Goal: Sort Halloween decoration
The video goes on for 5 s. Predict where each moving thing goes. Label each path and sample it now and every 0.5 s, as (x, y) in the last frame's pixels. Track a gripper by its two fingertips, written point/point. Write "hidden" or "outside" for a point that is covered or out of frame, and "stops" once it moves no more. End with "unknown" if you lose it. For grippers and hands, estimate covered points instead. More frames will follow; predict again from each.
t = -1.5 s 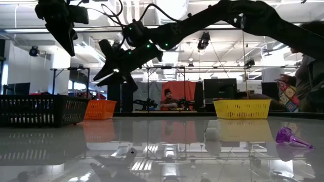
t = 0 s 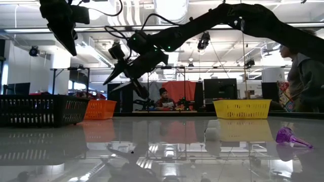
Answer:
orange plastic basket: (96, 110) (99, 110) (101, 110) stops
robot's right gripper: (104, 85)/(109, 92) (98, 84)/(103, 91) (104, 96)/(110, 103) (101, 88)/(107, 95) (112, 81)/(117, 88) (165, 70)/(169, 74) (190, 39)/(194, 44) (238, 29)/(244, 34) (304, 48)/(309, 53) outside outside

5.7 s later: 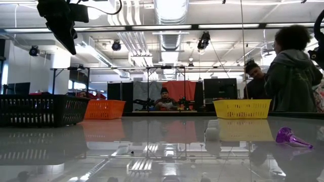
small purple decoration: hidden hidden (301, 90) (248, 77) (245, 84) hidden hidden hidden hidden hidden hidden
robot's left gripper: (74, 54)/(73, 52) (74, 54)/(73, 52) (74, 54)/(73, 52) (74, 54)/(73, 52) (82, 52)/(82, 49) (83, 51)/(84, 49) (92, 55)/(93, 52) (90, 56)/(90, 54) (84, 55)/(83, 53) stops
robot's right gripper: outside outside (306, 87)/(306, 88) (249, 77)/(249, 77) (245, 84)/(245, 84) (245, 89)/(247, 89) (247, 89)/(250, 89) (271, 77)/(278, 76) (300, 65)/(315, 64) outside outside

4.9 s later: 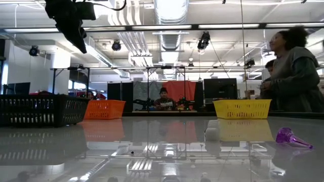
small white decoration: hidden hidden hidden hidden (219, 82) (153, 78) (108, 80) (72, 82) (73, 83) hidden hidden
robot's left gripper: (84, 53)/(83, 51) (85, 53)/(83, 51) (85, 53)/(84, 50) (86, 53)/(84, 51) (87, 52)/(85, 50) (87, 52)/(85, 50) (86, 51)/(84, 49) (85, 50)/(83, 48) (84, 50)/(82, 48) (77, 52)/(75, 50) (58, 43)/(56, 37)
robot's right gripper: outside outside outside outside (218, 81)/(219, 81) (154, 75)/(154, 76) (100, 78)/(100, 78) (71, 76)/(72, 76) (73, 78)/(75, 79) (85, 73)/(95, 80) (171, 74)/(177, 72)

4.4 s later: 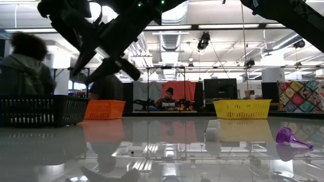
robot's left gripper: (82, 51)/(80, 49) (60, 44)/(58, 39) (52, 48)/(52, 42) (58, 58)/(59, 52) (32, 52)/(25, 42) outside outside outside outside outside outside
robot's right gripper: (74, 75)/(84, 81) (166, 79)/(172, 77) (173, 55)/(178, 54) (176, 58)/(181, 56) (201, 63)/(204, 60) (213, 60)/(216, 57) stops

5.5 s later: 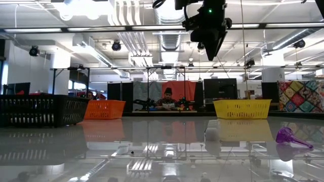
robot's left gripper: outside outside outside outside outside outside outside outside (78, 58)/(78, 58) (99, 74)/(99, 74) (102, 84)/(102, 84)

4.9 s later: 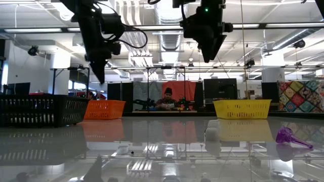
small white decoration: (213, 130) (213, 130) (213, 130) (213, 130) (213, 130) (213, 130) (213, 130) (213, 130) (202, 122) (176, 102) (133, 80)
robot's right gripper: (208, 62)/(212, 60) (208, 61)/(214, 59) (223, 47)/(222, 52) (241, 65)/(228, 71) (203, 71)/(192, 76) (218, 76)/(201, 84) (222, 105)/(203, 109) (219, 115)/(201, 118) (221, 132)/(202, 136) (213, 132)/(212, 133) (133, 76)/(133, 76)

